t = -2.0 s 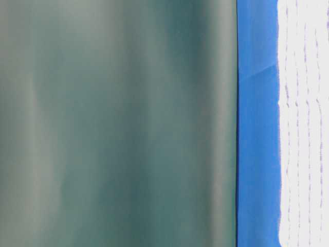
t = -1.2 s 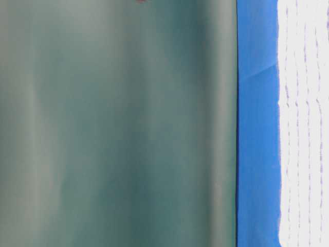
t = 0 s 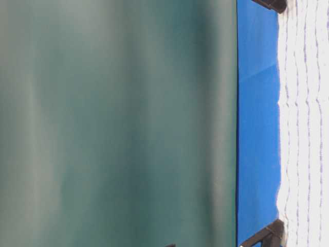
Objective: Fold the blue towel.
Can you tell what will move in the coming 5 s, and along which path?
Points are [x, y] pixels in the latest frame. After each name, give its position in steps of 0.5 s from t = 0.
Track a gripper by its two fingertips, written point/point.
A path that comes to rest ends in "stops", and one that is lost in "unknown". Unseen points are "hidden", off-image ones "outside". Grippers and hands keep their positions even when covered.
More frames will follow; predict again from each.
white towel with blue stripes: [304, 122] [304, 122] [298, 121] [292, 121] [306, 115] [318, 109] [326, 87] [327, 90] [327, 93] [326, 98] [322, 108]
left gripper: [282, 223]/[279, 220] [280, 220]/[277, 218] [267, 227]/[263, 224] [264, 239]/[259, 235] outside outside outside outside outside outside outside
right gripper: [281, 12]/[285, 8] [279, 12]/[283, 8] [252, 15]/[257, 11] [247, 4]/[251, 2] outside outside outside outside outside outside outside

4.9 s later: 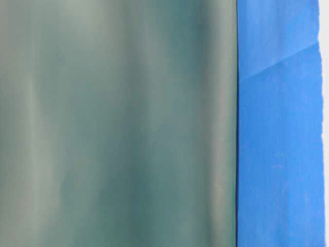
white towel with blue stripes: [325, 103] [310, 125] [289, 129] [278, 124] [275, 106] [274, 77] [272, 42] [267, 27] [283, 48] [297, 70] [298, 88]
left gripper: outside outside outside [212, 241]/[205, 237] [216, 187]/[208, 183] [223, 95]/[214, 90] [239, 4]/[229, 3] [234, 0]/[224, 0] [289, 5]/[279, 1] [309, 35]/[298, 30] [324, 68]/[319, 63]
right gripper: outside outside outside [208, 5]/[212, 1] [201, 26]/[205, 23] [189, 63]/[192, 60] [181, 79]/[185, 75] [194, 43]/[197, 39] [212, 83]/[215, 80] [218, 110]/[221, 106] [222, 122]/[225, 119]

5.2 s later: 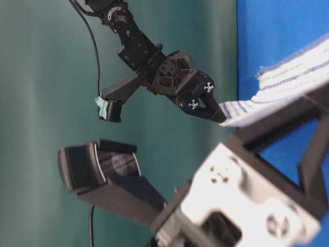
white towel with blue stripes: [293, 95] [297, 105] [297, 106] [297, 106] [297, 106] [297, 106] [297, 106] [296, 106] [292, 106] [289, 106] [291, 102]
left gripper: [328, 82]/[328, 78] [298, 144]/[295, 139] [244, 178]/[236, 172] [225, 178]/[219, 174] [223, 177]/[218, 173] [235, 153]/[230, 149] [260, 140]/[255, 136] [268, 139]/[264, 136] [255, 140]/[251, 137] [250, 139]/[245, 135] [266, 138]/[259, 134]
right gripper: [222, 122]/[226, 119] [222, 107]/[226, 103] [218, 76]/[222, 72] [229, 38]/[234, 32] [227, 44]/[232, 39] [235, 69]/[239, 64] [258, 80]/[262, 76] [263, 82]/[267, 78] [255, 82]/[260, 77] [255, 72]/[260, 68] [268, 57]/[274, 51]

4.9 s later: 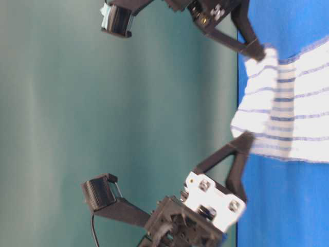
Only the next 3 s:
white towel with blue stripes: [287, 104] [306, 92] [317, 90] [318, 94] stops
left gripper: [254, 136]/[248, 132] [313, 145]/[303, 138] [328, 149]/[322, 144] [328, 158]/[327, 149] [328, 174]/[328, 162] [305, 206]/[283, 186] outside
right gripper: [260, 60]/[265, 55] [302, 43]/[308, 36] [328, 27]/[328, 19] [328, 24]/[328, 13] [322, 29]/[327, 19] [263, 27]/[270, 20] outside

